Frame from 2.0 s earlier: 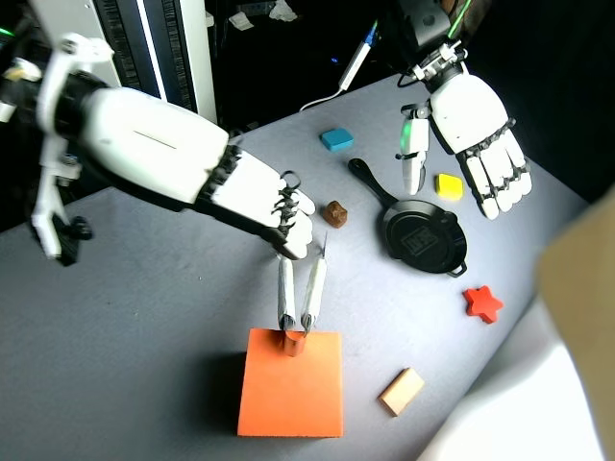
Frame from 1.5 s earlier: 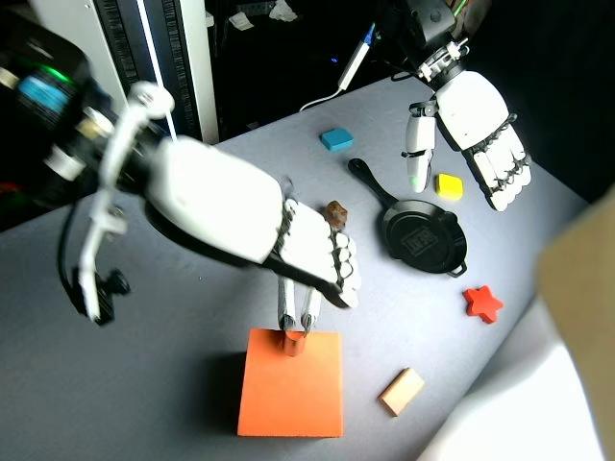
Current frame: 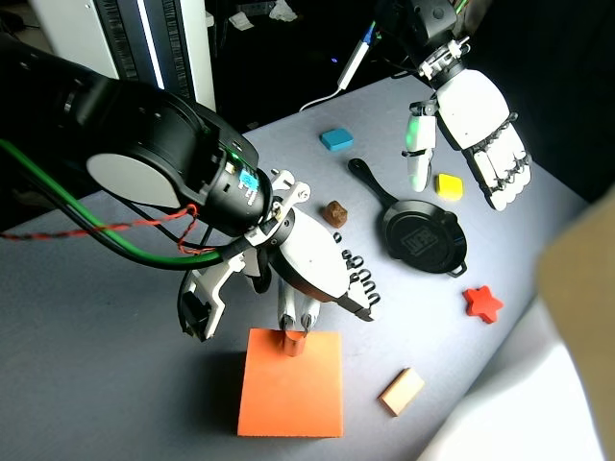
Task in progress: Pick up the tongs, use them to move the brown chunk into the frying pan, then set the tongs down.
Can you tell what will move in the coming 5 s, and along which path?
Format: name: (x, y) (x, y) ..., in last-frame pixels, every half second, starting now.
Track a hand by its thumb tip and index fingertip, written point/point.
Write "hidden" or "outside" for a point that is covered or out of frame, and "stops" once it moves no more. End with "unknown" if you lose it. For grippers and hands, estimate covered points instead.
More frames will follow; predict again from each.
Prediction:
metal tongs with white handles: (301, 290) (301, 290) (301, 290) (298, 289) (295, 288) (296, 280) (298, 263) (299, 245) (293, 219) (289, 212) (289, 213)
orange box: (291, 383) (291, 383) (291, 383) (290, 384) (287, 384) (286, 384) (283, 385) stops
left robot hand: (261, 286)/(344, 273) (265, 295)/(349, 283) (266, 299)/(347, 289) (266, 299)/(337, 287) (269, 296)/(326, 283) (273, 286)/(327, 277) (278, 263)/(331, 263) (283, 241)/(335, 250) (278, 217)/(327, 226) (275, 210)/(321, 220) (273, 211)/(317, 221)
right robot hand: (418, 188)/(501, 208) (417, 189)/(499, 209) (415, 189)/(495, 208) (414, 189)/(494, 208) (413, 189)/(491, 208) (413, 189)/(488, 208) stops

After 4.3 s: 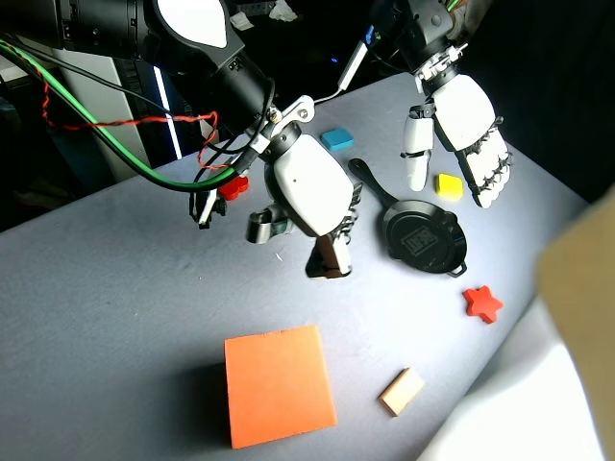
metal tongs with white handles: (291, 211) (286, 212) (292, 215) (292, 219) (291, 221) (292, 223) (293, 222) (293, 221) (292, 223) (296, 224) (299, 227)
left robot hand: (278, 209)/(326, 219) (270, 210)/(314, 221) (278, 212)/(321, 222) (278, 216)/(320, 225) (277, 219)/(320, 228) (278, 220)/(321, 229) (279, 219)/(323, 230) (279, 218)/(323, 228) (277, 220)/(319, 230) (280, 221)/(322, 231) (282, 225)/(323, 235)

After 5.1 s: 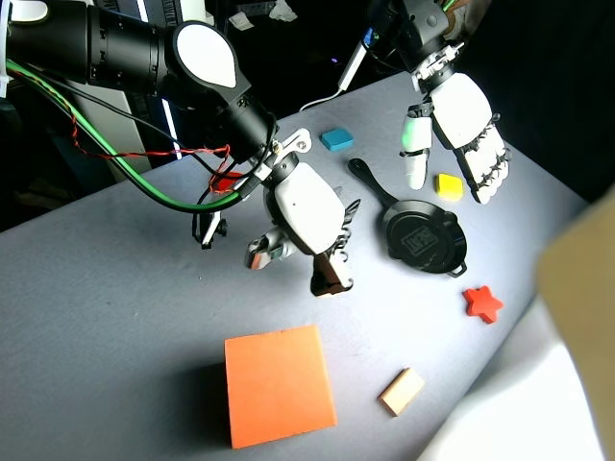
metal tongs with white handles: (299, 229) (298, 229) (293, 227) (292, 230) (290, 232) (287, 233) (287, 233) (289, 236) (291, 240) (293, 242) (301, 238)
left robot hand: (282, 226)/(323, 236) (281, 226)/(322, 236) (277, 224)/(318, 233) (275, 227)/(317, 236) (273, 230)/(315, 239) (270, 231)/(310, 240) (271, 231)/(310, 239) (271, 234)/(309, 242) (270, 238)/(309, 245) (271, 239)/(312, 245) (275, 237)/(320, 242)

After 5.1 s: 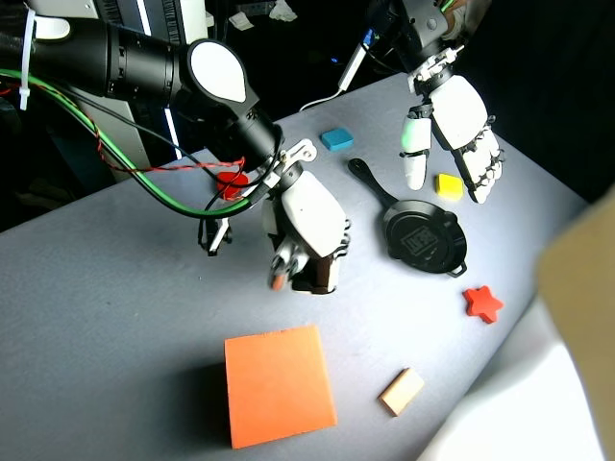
metal tongs with white handles: (303, 237) (330, 241) (364, 246) (403, 253) (416, 259) (407, 258) (396, 251) (350, 244) (316, 247) (308, 247) (297, 250)
left robot hand: (276, 236)/(322, 241) (300, 240)/(351, 245) (332, 246)/(387, 250) (371, 258)/(425, 257) (388, 267)/(439, 263) (383, 261)/(434, 264) (373, 251)/(433, 259) (329, 239)/(386, 252) (295, 241)/(345, 253) (286, 242)/(339, 253) (274, 238)/(338, 248)
right robot hand: (415, 187)/(480, 201) (417, 188)/(478, 202) (422, 190)/(485, 203) (439, 191)/(503, 199) (452, 190)/(513, 192) (449, 191)/(510, 194) (446, 192)/(508, 196) (430, 199)/(492, 208) (404, 201)/(467, 218) (400, 201)/(464, 220) (399, 201)/(465, 220)

